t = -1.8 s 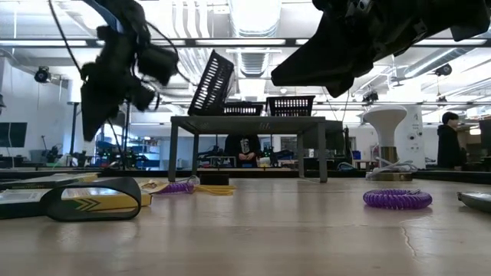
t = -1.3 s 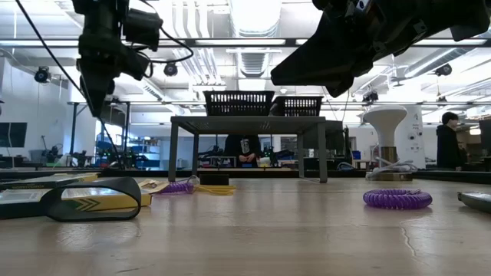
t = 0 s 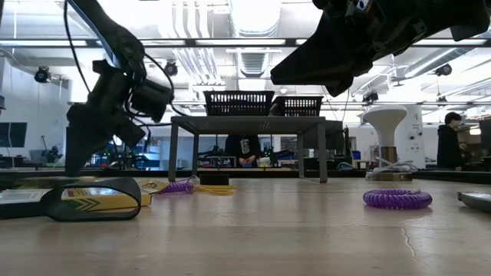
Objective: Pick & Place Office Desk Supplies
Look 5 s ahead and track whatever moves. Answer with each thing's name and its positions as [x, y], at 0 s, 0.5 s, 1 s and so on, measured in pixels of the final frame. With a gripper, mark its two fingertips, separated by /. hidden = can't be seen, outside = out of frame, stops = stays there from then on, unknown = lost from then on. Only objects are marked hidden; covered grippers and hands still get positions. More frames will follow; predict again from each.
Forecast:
yellow crayon box: [43, 182] [42, 181] [46, 180] [45, 180] [41, 180] [45, 178] [48, 169] [52, 154] [56, 140] [51, 156] [46, 171]
robot's left gripper: [69, 180]/[68, 178] [75, 166]/[75, 166] [72, 135]/[72, 134] [84, 162]/[83, 160] [69, 183]/[66, 179] [75, 166]/[75, 166] [70, 149]/[70, 149] [64, 112]/[64, 112] [83, 94]/[83, 94] [92, 86]/[92, 86] outside
robot's right gripper: [274, 77]/[274, 80] [274, 78]/[274, 81] [274, 78]/[274, 82] [274, 78]/[274, 81] [274, 78]/[274, 82] [275, 79]/[275, 82] [275, 79]/[275, 82] [274, 78]/[274, 81] [264, 53]/[264, 59] [157, 66]/[164, 74] [186, 93]/[193, 95]

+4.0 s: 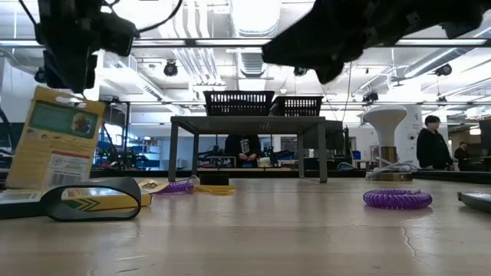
yellow crayon box: [56, 140] [51, 156] [46, 171] [42, 183] [45, 182] [47, 181] [49, 181] [49, 181] [46, 179] [97, 133] [147, 87]
robot's left gripper: [83, 94]/[83, 94] [92, 86]/[92, 86] outside [33, 170]/[44, 168] [35, 184]/[54, 182] [54, 172]/[61, 168] [58, 164]/[58, 163] [46, 179]/[58, 173] [43, 185]/[47, 181] [96, 105]/[96, 105] [133, 57]/[133, 57]
robot's right gripper: [264, 53]/[264, 59] [157, 66]/[164, 74] [186, 93]/[193, 95] [175, 83]/[180, 86] [179, 92]/[184, 94] [179, 91]/[184, 94] [179, 91]/[183, 94] [179, 91]/[183, 94] [179, 91]/[183, 94] [169, 69]/[172, 79] [165, 68]/[170, 87]

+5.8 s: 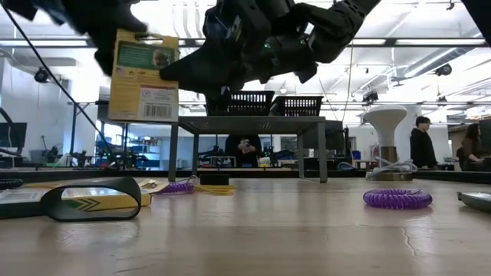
yellow crayon box: [144, 77] [194, 17] [211, 2] [216, 2] [220, 2] [216, 5] [219, 31] [233, 90] hidden hidden hidden
robot's left gripper: [151, 33]/[148, 25] outside outside outside outside outside [224, 35]/[224, 35] [235, 92]/[235, 92] [231, 105]/[231, 106] [232, 91]/[233, 95] [213, 32]/[215, 30]
robot's right gripper: [163, 72]/[162, 74] outside outside outside outside [269, 55]/[269, 64] [273, 63]/[275, 68] [265, 81]/[267, 86] [264, 77]/[266, 82] [264, 77]/[266, 82] [259, 73]/[261, 77]

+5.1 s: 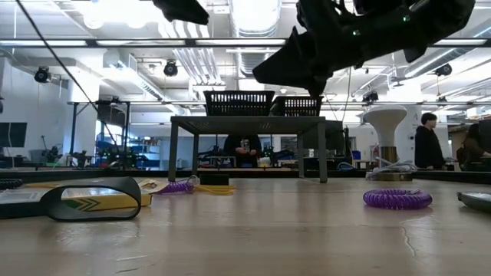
purple coil wristband: [397, 199] [397, 199] [397, 199] [394, 199] [313, 118] [297, 76] hidden hidden hidden hidden hidden
robot's left gripper: [208, 23]/[208, 19] [184, 39]/[176, 33] [186, 56]/[183, 51] [188, 53]/[185, 48] [188, 53]/[185, 48] [188, 54]/[186, 48] [188, 56]/[186, 51] [188, 59]/[185, 53] [187, 63]/[185, 56] [186, 68]/[184, 61] [195, 131]/[198, 129]
robot's right gripper: [254, 74]/[256, 79] [307, 86]/[305, 90] [368, 162]/[359, 167] [388, 204]/[377, 203] [323, 128]/[322, 129] [294, 52]/[294, 52] [293, 92]/[294, 92] [288, 104]/[290, 105] [281, 67]/[284, 72] [266, 12]/[266, 18] [242, 52]/[242, 57]

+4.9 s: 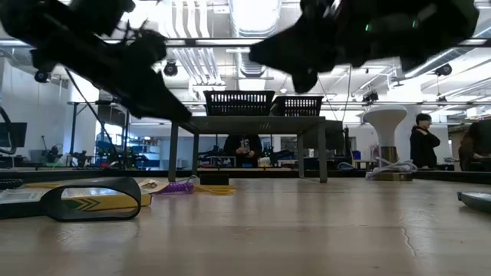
small black block: [214, 180] [214, 180] [209, 155] [204, 130] [216, 41] [228, 95] hidden hidden hidden hidden hidden
robot's left gripper: [190, 121]/[192, 118] [214, 159]/[219, 163] [214, 177]/[218, 180] [218, 156]/[218, 156] [226, 43]/[226, 43] [232, 97]/[232, 97] [230, 89]/[236, 89] [220, 88]/[226, 89] [217, 53]/[221, 49] [216, 57]/[213, 53] [209, 72]/[207, 66]
robot's right gripper: [251, 50]/[250, 55] [232, 45]/[231, 50] [236, 38]/[236, 44] [237, 43]/[237, 48] [237, 36]/[236, 41] [237, 35]/[236, 40] [237, 36]/[236, 41] [237, 36]/[236, 42] [268, 52]/[269, 55] outside outside

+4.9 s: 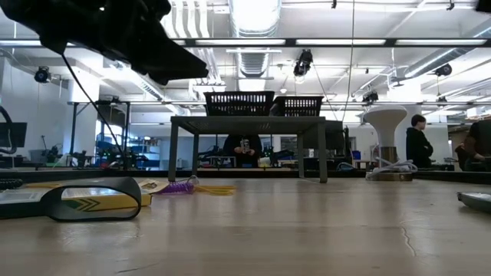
green-sided crayon box: [485, 202] [485, 202] [465, 203] [348, 199] [320, 199] [320, 199] [320, 199] [321, 199] [327, 196] [337, 192] [338, 192]
robot's left gripper: [209, 73]/[206, 67] [209, 72]/[207, 66] [209, 72]/[207, 66] [209, 72]/[207, 66] [209, 77]/[202, 68] [234, 131]/[232, 131] [265, 180]/[264, 180] [283, 200]/[283, 200] [284, 199]/[284, 199] [286, 197]/[286, 197] [300, 183]/[299, 183]
robot's right gripper: outside outside outside [357, 191]/[356, 189] [291, 100]/[292, 102] [394, 141]/[403, 156] [355, 183]/[384, 214] [340, 186]/[367, 214] [311, 172]/[334, 197] [302, 151]/[323, 176] [323, 173]/[341, 192]

